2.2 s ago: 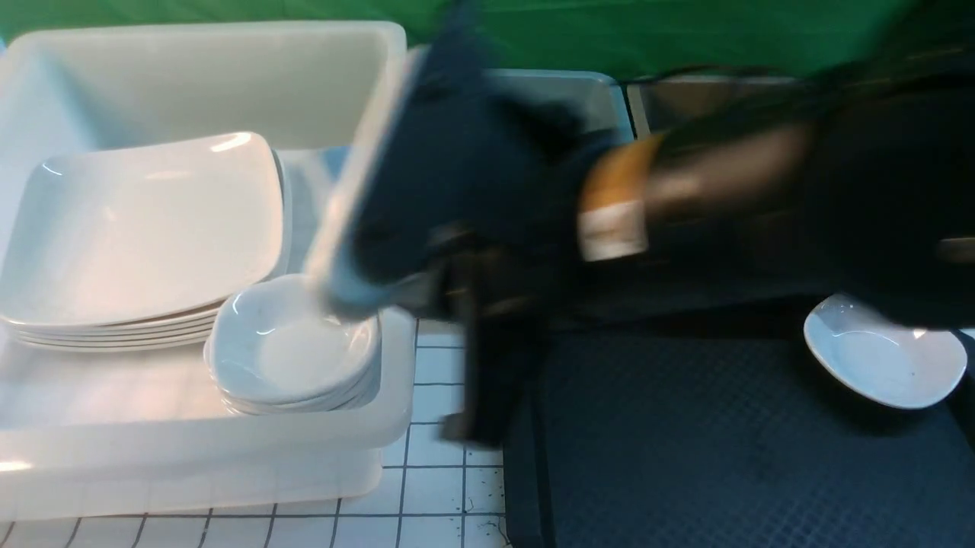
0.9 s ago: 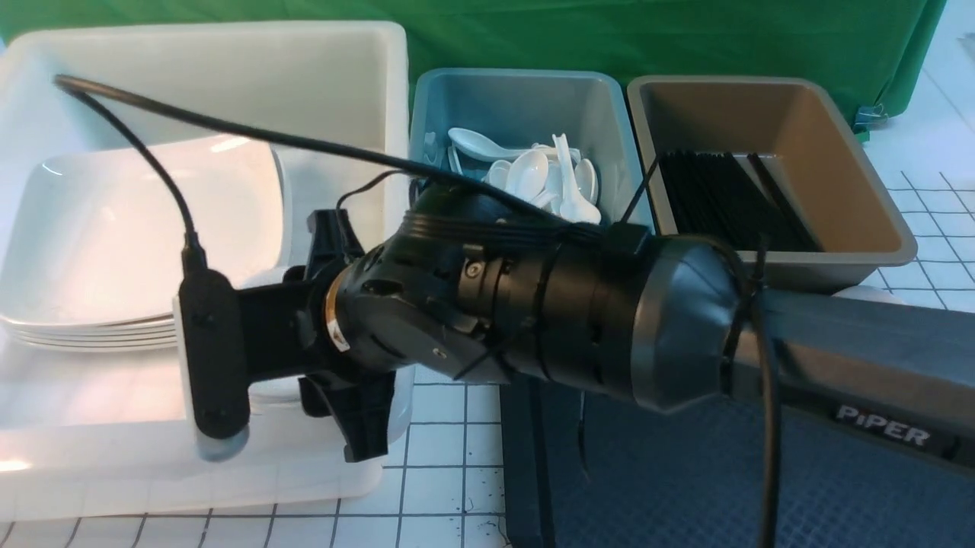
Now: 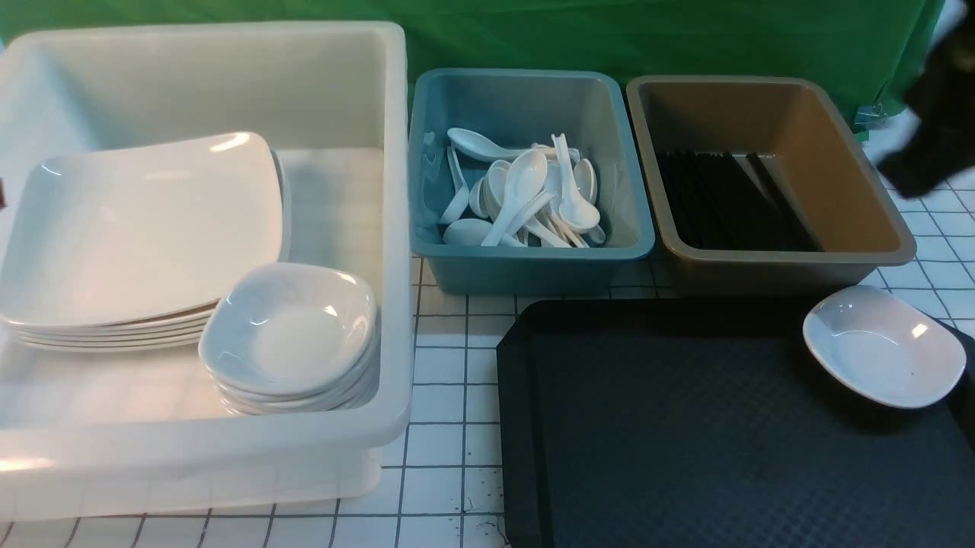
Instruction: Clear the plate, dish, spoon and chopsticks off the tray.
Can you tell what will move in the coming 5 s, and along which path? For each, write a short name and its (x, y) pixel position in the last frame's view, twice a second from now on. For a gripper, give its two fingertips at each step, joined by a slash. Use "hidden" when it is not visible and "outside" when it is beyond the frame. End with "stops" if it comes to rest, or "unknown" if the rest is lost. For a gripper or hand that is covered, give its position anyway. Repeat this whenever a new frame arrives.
small white dish: (884, 347) (884, 347) (884, 347) (904, 353) (881, 361) (601, 223) (302, 248) (279, 303) (291, 321) stops
robot's left gripper: outside (148, 201)/(149, 201) (178, 228)/(179, 228) (177, 231)/(180, 230) (177, 231)/(180, 230) (170, 209)/(174, 208) (47, 212)/(50, 210) (38, 214)/(41, 212) (38, 214)/(42, 212) (40, 212)/(43, 211) (106, 210)/(109, 209)
robot's right gripper: (923, 100)/(924, 99) (886, 398)/(916, 384) (834, 400)/(871, 366) (859, 393)/(867, 384) (846, 379)/(849, 376) (627, 226)/(631, 221) (297, 301)/(299, 295) (271, 352)/(276, 334) (300, 343)/(316, 287) (544, 140)/(545, 138) outside

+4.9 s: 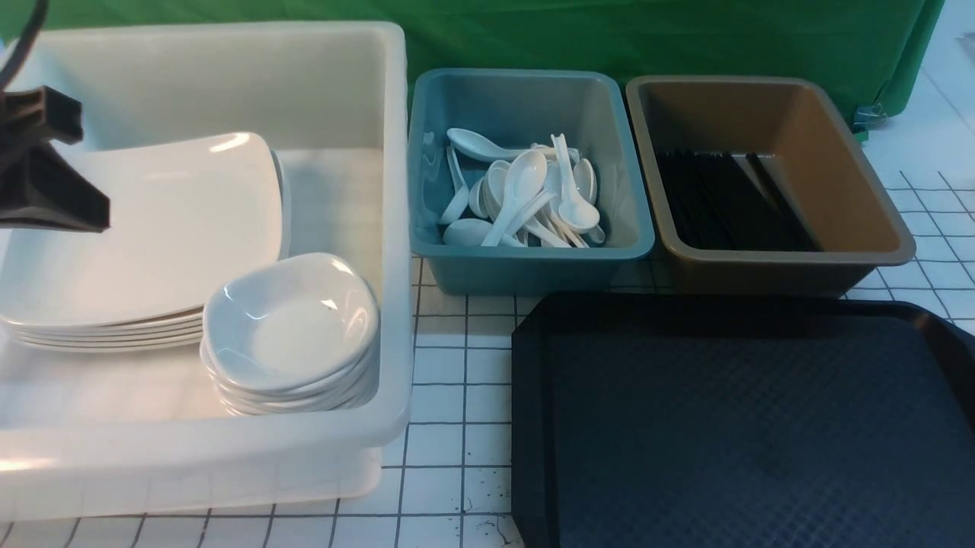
robot's left gripper: (94, 211)/(98, 210) (112, 207)/(115, 206) (112, 208)/(115, 207) (99, 215)/(103, 214) (97, 208)/(100, 207) (97, 199)/(101, 198) (119, 197)/(122, 196) (251, 279)/(255, 280) (98, 206)/(102, 207) (50, 230)/(54, 231) (40, 264)/(45, 266)
robot's right gripper: outside outside (942, 317)/(944, 309) (937, 324)/(941, 308) (927, 302)/(939, 283) outside outside stops

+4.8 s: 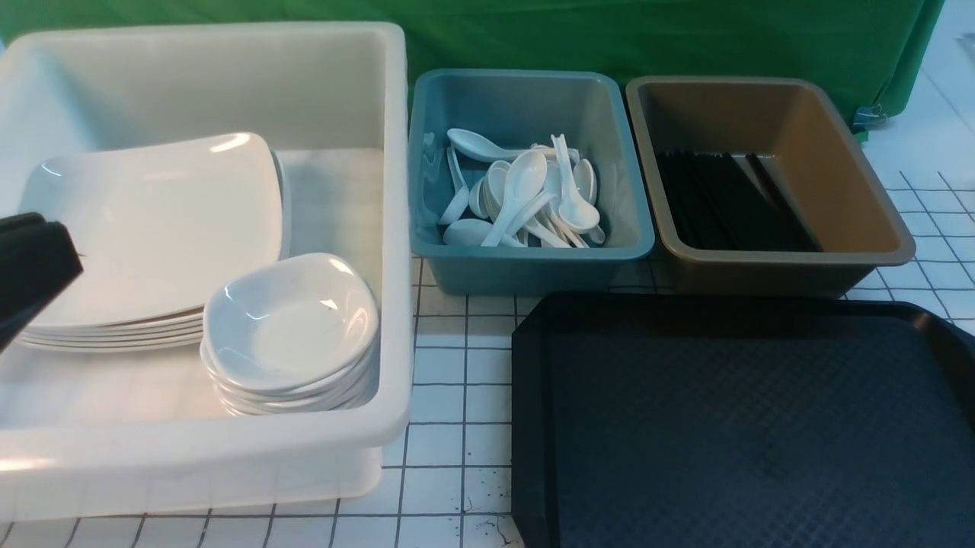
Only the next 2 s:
robot's left gripper: (54, 241)/(58, 243) outside (11, 472)/(16, 472) (15, 481)/(20, 481) (7, 481)/(12, 481)

